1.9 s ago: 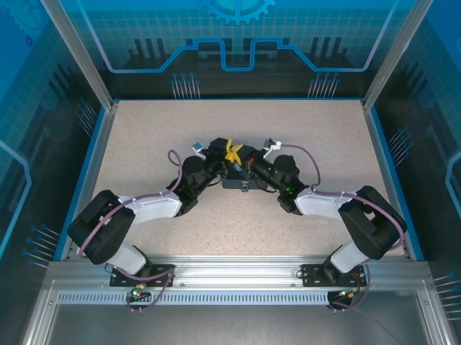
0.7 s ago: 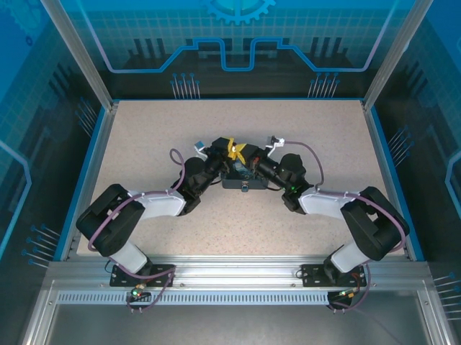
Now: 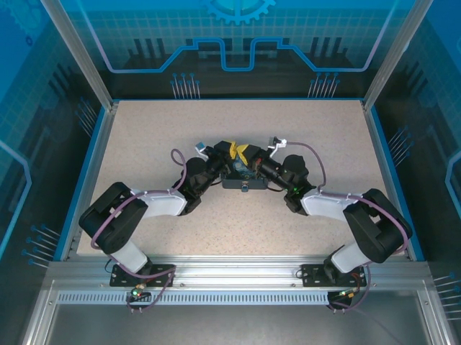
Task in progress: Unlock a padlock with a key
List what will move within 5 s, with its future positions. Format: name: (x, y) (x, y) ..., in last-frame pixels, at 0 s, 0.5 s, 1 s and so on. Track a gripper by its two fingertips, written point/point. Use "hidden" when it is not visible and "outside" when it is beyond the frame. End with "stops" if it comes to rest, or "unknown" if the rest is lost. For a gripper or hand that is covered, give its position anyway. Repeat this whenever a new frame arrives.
small keys on a ring: (235, 149) (233, 149) (233, 149) (234, 149) (235, 149) (233, 146) (230, 143) (230, 143) (228, 143) (227, 144) (232, 148)
robot's left gripper: (232, 141)/(232, 139) (232, 140)/(232, 140) (235, 130)/(235, 130) (233, 131)/(233, 131) (234, 133)/(234, 133) (229, 128)/(229, 128) (226, 127)/(227, 127) (225, 127)/(225, 127) (223, 127)/(223, 127) (222, 127)/(222, 127) (217, 132)/(221, 127)
robot's right gripper: (240, 147)/(240, 147) (246, 143)/(245, 151) (272, 146)/(275, 154) (259, 148)/(263, 156) (251, 135)/(252, 140) (238, 139)/(239, 143) (231, 137)/(231, 140) (230, 137)/(231, 140) (229, 138)/(230, 140) (229, 141)/(229, 141) (231, 143)/(231, 143)

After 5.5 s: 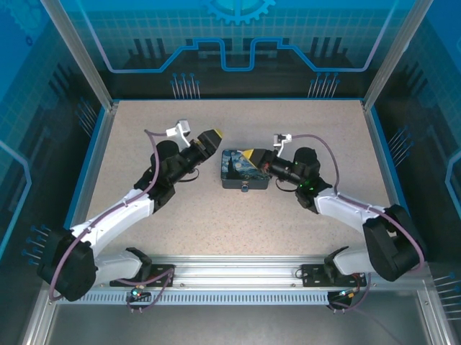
blue Starry Night tin box: (246, 169) (246, 169) (246, 169) (246, 168) (249, 165) (252, 161) (254, 158) (255, 157) (257, 155) stops
small keys on a ring: (240, 152) (261, 162) (270, 165) (268, 161) (266, 162) (263, 163) (262, 164) (261, 164) (261, 164) (261, 164) (261, 160)
robot's left gripper: (211, 136)/(218, 130) (222, 171)/(234, 170) (234, 194)/(247, 196) (234, 186)/(247, 189) (244, 180)/(256, 183) (247, 175)/(255, 175) (239, 175)/(250, 176) (247, 172)/(259, 175) (256, 171)/(266, 173) (257, 169)/(265, 169) (259, 170)/(263, 169)
robot's right gripper: (246, 152)/(246, 152) (276, 161)/(276, 161) (274, 165)/(274, 165) (270, 158)/(270, 158) (268, 159)/(268, 159) stops

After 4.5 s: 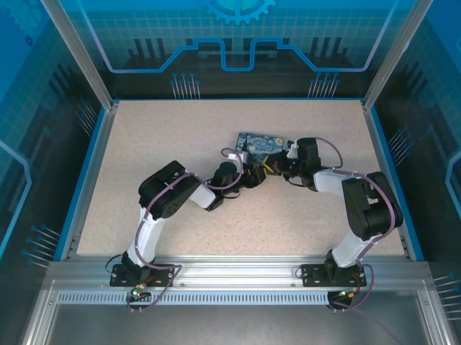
blue Starry Night tin box: (259, 153) (259, 153) (259, 153) (259, 153) (260, 152) (257, 155) (253, 159) (249, 164) stops
small keys on a ring: (261, 164) (261, 160) (259, 133) (260, 140) (260, 142) (260, 142) (261, 143) (261, 144) (263, 168) (265, 197) (262, 187)
robot's left gripper: (257, 169)/(266, 169) (259, 170)/(263, 169) (259, 170)/(262, 169) (259, 169)/(265, 168) (260, 168)/(267, 167) (259, 168)/(265, 167) (260, 168)/(262, 168) (245, 179)/(247, 178) (244, 182)/(246, 181) (246, 180)/(247, 179) (249, 172)/(250, 171)
robot's right gripper: (264, 161)/(264, 161) (265, 160)/(265, 160) (265, 130)/(265, 130) (264, 139)/(264, 139) (262, 140)/(262, 140) (262, 139)/(262, 139) (262, 139)/(262, 139) (264, 131)/(264, 131) (270, 187)/(270, 187) (270, 197)/(270, 197) (266, 183)/(266, 183)

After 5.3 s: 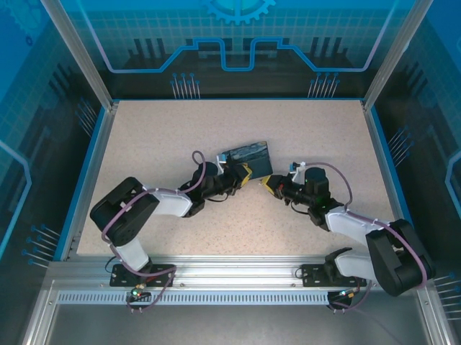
small keys on a ring: (259, 182) (259, 179) (259, 180) (257, 178) (256, 177) (254, 176) (254, 176) (254, 175) stops
robot's right gripper: (264, 180)/(264, 180) (265, 178)/(265, 178) (263, 179)/(263, 179) (261, 178)/(261, 178) (260, 176)/(260, 176) (259, 175)/(259, 175) (259, 175)/(259, 175) (258, 174)/(258, 174) (257, 173)/(257, 173) (253, 170)/(253, 170) (253, 171)/(253, 171)

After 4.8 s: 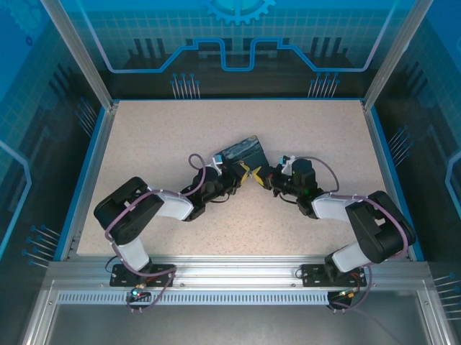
small blue padlock: (249, 170) (248, 172) (247, 173) (246, 174) (244, 176) (244, 177) stops
small keys on a ring: (251, 173) (250, 175) (249, 177) (249, 179) (248, 180) (249, 180) (247, 177) (248, 183) (248, 186) stops
robot's left gripper: (247, 168)/(247, 166) (246, 168)/(246, 167) (245, 170)/(245, 168) (244, 172)/(245, 171) (244, 174)/(245, 173) (245, 177)/(246, 177) (250, 187)/(256, 187) (245, 188)/(251, 188) (227, 171)/(235, 170) (202, 174)/(220, 170) (195, 171)/(213, 164)
robot's right gripper: (254, 171)/(254, 171) (253, 171)/(253, 171) (252, 172)/(252, 172) (252, 175)/(252, 175) (250, 178)/(250, 178) (251, 179)/(251, 179) (250, 172)/(250, 172) (250, 178)/(250, 178) (253, 184)/(257, 189) (252, 176)/(262, 178) (247, 182)/(257, 182)

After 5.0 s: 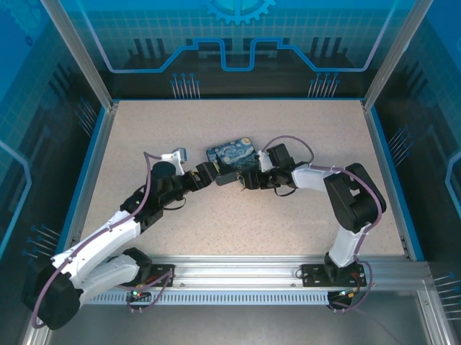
blue Starry Night tin box: (233, 161) (233, 161) (233, 161) (232, 161) (231, 160) (233, 160) (237, 162) (242, 166) (246, 168) (249, 168) (250, 168)
small blue padlock: (243, 180) (243, 180) (242, 180) (240, 180) (238, 180) (241, 180) (246, 180) (253, 181) (257, 182) (261, 182) (263, 182)
small keys on a ring: (244, 188) (243, 188) (243, 188) (241, 188) (239, 188) (240, 188) (245, 189) (250, 191) (255, 191) (258, 192) (260, 193)
robot's left gripper: (195, 171)/(213, 164) (197, 172)/(214, 164) (197, 172)/(214, 164) (198, 171)/(214, 162) (197, 171)/(213, 162) (197, 171)/(212, 161) (191, 175)/(208, 165) (198, 162)/(222, 158) (203, 163)/(228, 164) (211, 166)/(236, 170) (213, 166)/(238, 171)
robot's right gripper: (246, 183)/(256, 182) (243, 182)/(250, 181) (242, 182)/(247, 182) (240, 183)/(246, 182) (240, 184)/(244, 184) (242, 184)/(243, 184) (248, 186)/(249, 186) (255, 191)/(255, 191) (260, 191)/(260, 191) (264, 189)/(264, 189) (265, 187)/(265, 187)

